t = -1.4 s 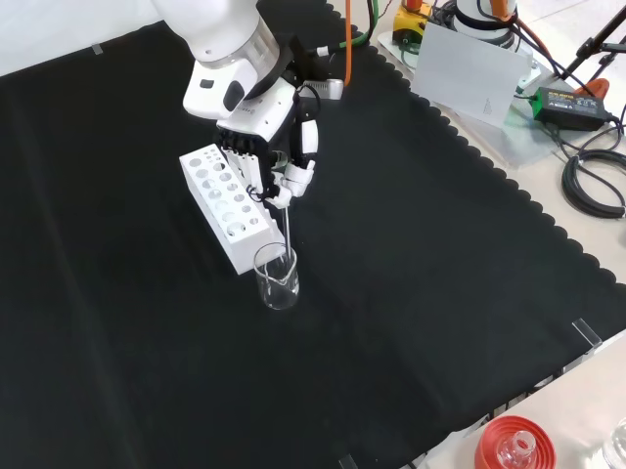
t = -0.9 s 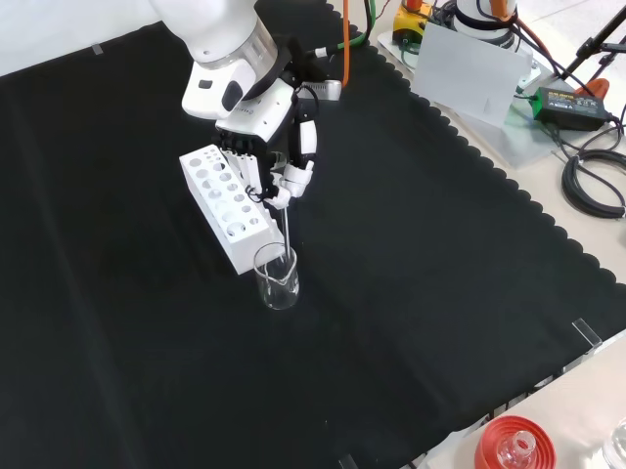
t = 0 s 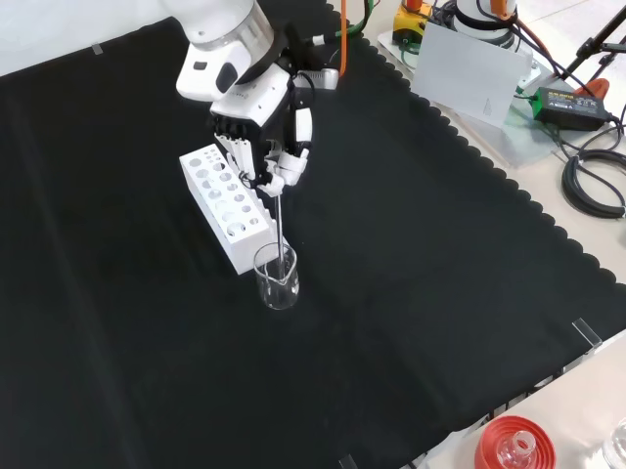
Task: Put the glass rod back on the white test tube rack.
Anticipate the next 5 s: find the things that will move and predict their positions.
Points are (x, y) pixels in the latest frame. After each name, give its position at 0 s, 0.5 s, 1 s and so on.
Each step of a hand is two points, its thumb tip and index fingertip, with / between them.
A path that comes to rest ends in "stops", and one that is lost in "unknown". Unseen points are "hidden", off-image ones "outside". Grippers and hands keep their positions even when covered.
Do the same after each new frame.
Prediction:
glass rod: (280, 229) (273, 215) (267, 201) (260, 188) (249, 160) (236, 134) (206, 98) (219, 106) (219, 103) (221, 102) (224, 107)
white robot hand: (283, 180)/(274, 191) (277, 165)/(267, 176) (270, 150)/(260, 161) (264, 135)/(252, 146) (254, 103)/(242, 112) (240, 76)/(227, 83) (213, 41)/(198, 45) (219, 50)/(203, 55) (221, 51)/(205, 56) (223, 51)/(207, 56) (226, 58)/(211, 63)

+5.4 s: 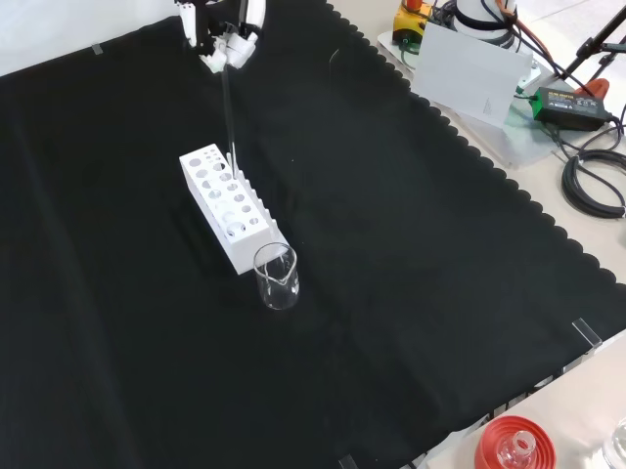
glass rod: (229, 112) (230, 123) (224, 123) (226, 122) (227, 122) (229, 123) (226, 123) (224, 122) (223, 125) (224, 135) (225, 146)
white robot hand: (232, 63)/(217, 68) (232, 73)/(216, 79) (224, 75)/(208, 81) (226, 75)/(211, 81) (229, 75)/(213, 82) (231, 77)/(216, 83) (229, 76)/(214, 82) (226, 75)/(211, 81) (224, 78)/(208, 84) (224, 89)/(209, 96) (225, 101)/(211, 109)

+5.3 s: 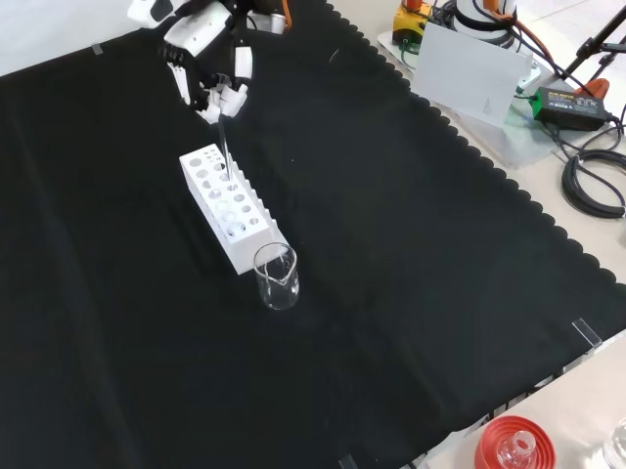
glass rod: (226, 154) (228, 168) (228, 171) stops
white robot hand: (227, 110)/(213, 118) (230, 128)/(216, 137) (231, 131)/(218, 139) (227, 129)/(213, 136) (223, 130)/(210, 138) (222, 134)/(208, 143) (221, 139)/(207, 148) (219, 132)/(205, 141) (223, 130)/(195, 144) (231, 128)/(172, 151) (229, 126)/(160, 149)

